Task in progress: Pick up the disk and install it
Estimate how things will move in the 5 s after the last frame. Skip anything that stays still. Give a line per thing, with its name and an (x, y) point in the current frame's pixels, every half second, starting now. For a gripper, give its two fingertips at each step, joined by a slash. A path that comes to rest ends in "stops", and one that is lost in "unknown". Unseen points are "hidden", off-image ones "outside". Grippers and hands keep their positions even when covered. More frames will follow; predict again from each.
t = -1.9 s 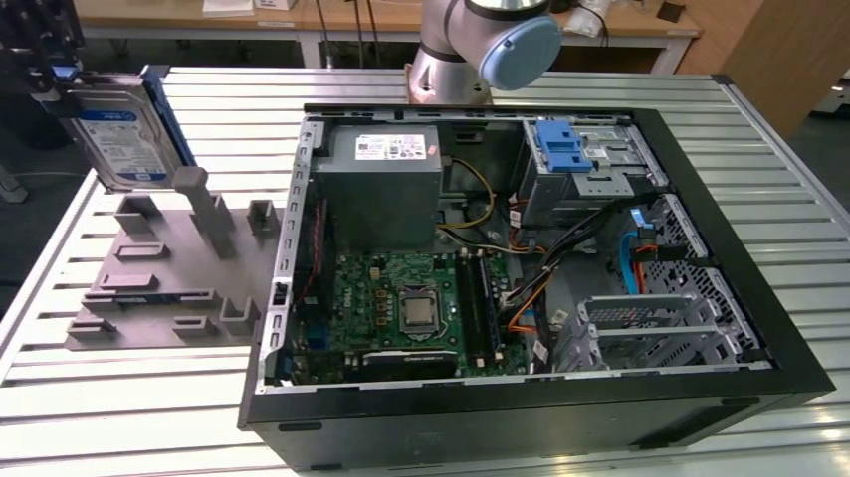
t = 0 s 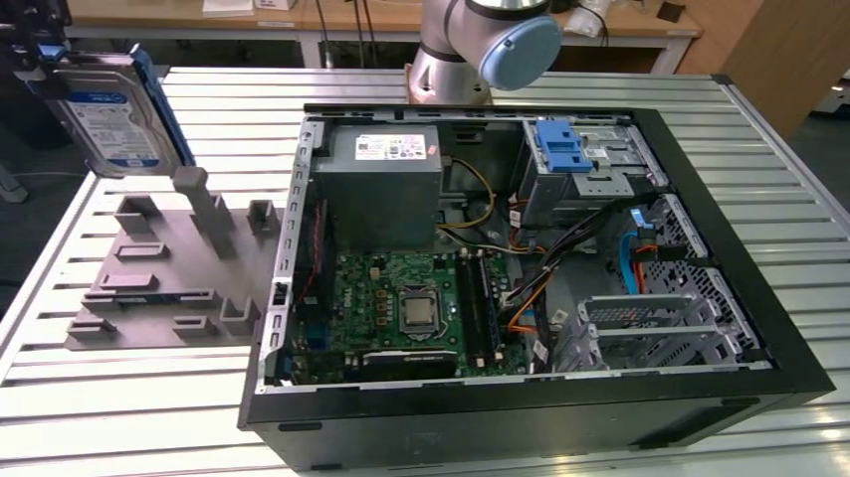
hard disk in blue caddy: (113, 115) (111, 112) (108, 109) (106, 104) (105, 100) (104, 97) (102, 94) (101, 91) (99, 87) stops
gripper: (69, 79)/(56, 95) (66, 75)/(53, 91) (64, 71)/(50, 87) (62, 68)/(48, 83) (59, 63)/(45, 79) (56, 59)/(42, 75) (54, 56)/(40, 71) (52, 52)/(37, 67) (49, 47)/(34, 62) (47, 44)/(32, 59) (44, 40)/(29, 55)

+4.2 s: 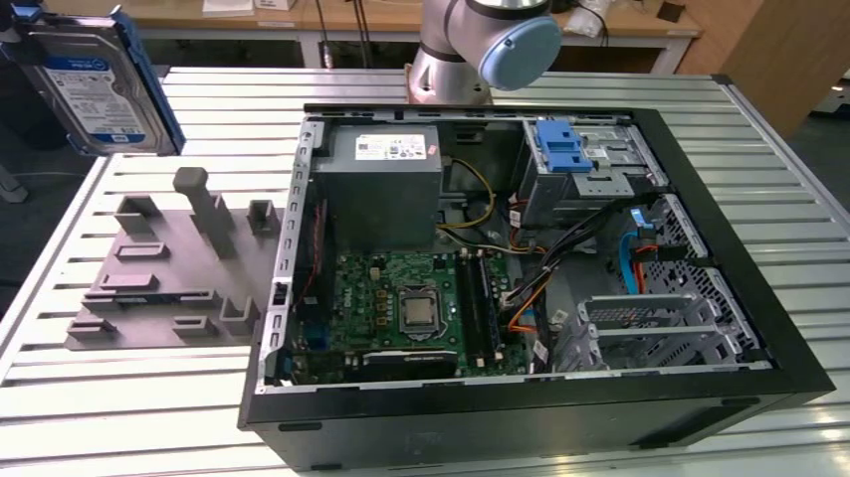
hard disk in blue caddy: (98, 86) (97, 84) (96, 81) (95, 79) (94, 77) (93, 76) (92, 74) (91, 71) (89, 68) (86, 65) (83, 60)
gripper: (48, 46)/(33, 61) (46, 42)/(31, 57) (44, 39)/(29, 54) (43, 37)/(28, 52) (42, 36)/(27, 51) (41, 34)/(25, 49) (39, 32)/(24, 47) (38, 29)/(22, 44) (35, 26)/(20, 41) (32, 21)/(16, 35) (28, 14)/(11, 29)

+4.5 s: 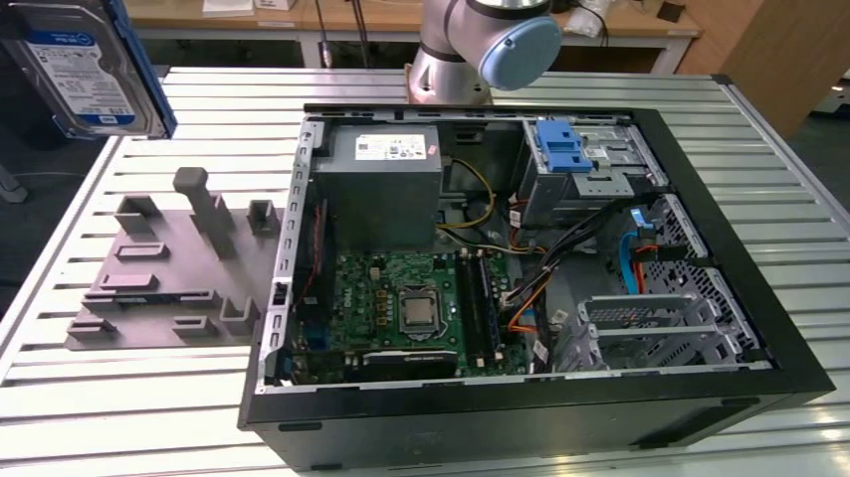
hard disk in blue caddy: (86, 65) (83, 60) (80, 55) (76, 49) (73, 44) (71, 40) (69, 35) (67, 31) (65, 27) (62, 22) (57, 15)
gripper: (32, 21)/(16, 35) (28, 14)/(11, 29) (24, 8)/(7, 23) (20, 2)/(3, 16) outside outside outside outside outside outside outside

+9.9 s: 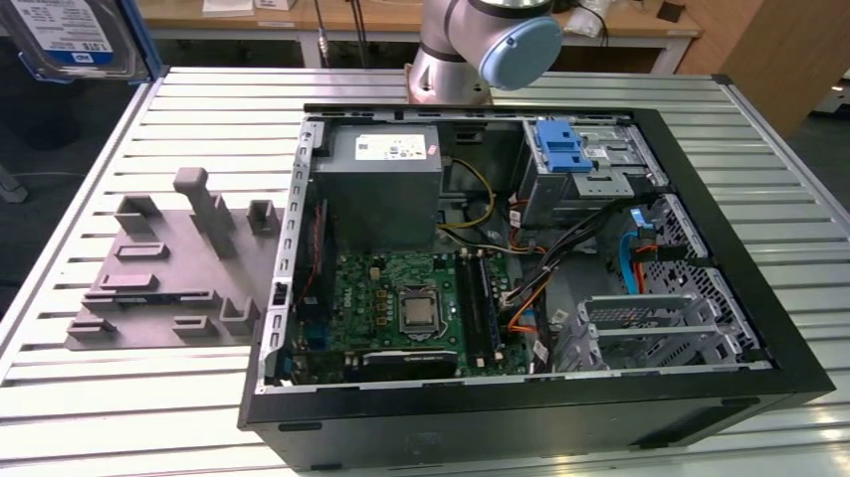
hard disk in blue caddy: (65, 5) (67, 5) (70, 5) (72, 5) (75, 5) (79, 5) (84, 5) (87, 5) (90, 5) stops

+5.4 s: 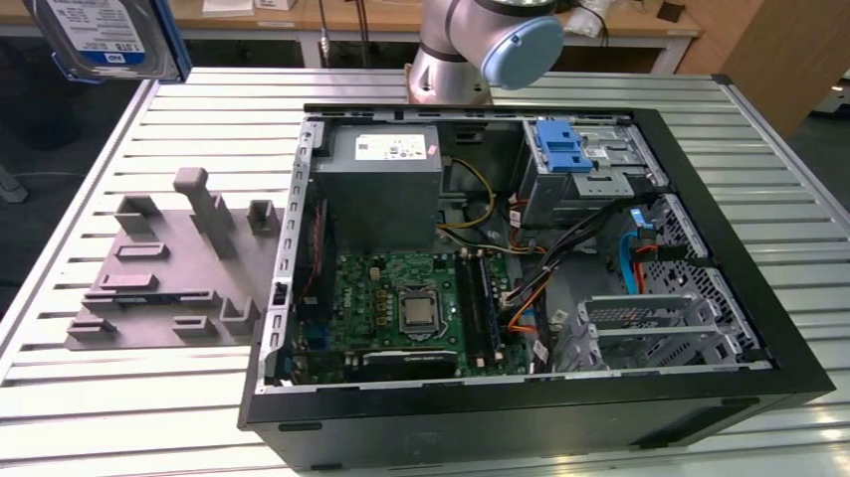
hard disk in blue caddy: (97, 5) (100, 5) (103, 5) (106, 5) (110, 5) (114, 5) (118, 5) (122, 5) (127, 5) (131, 5) (134, 5)

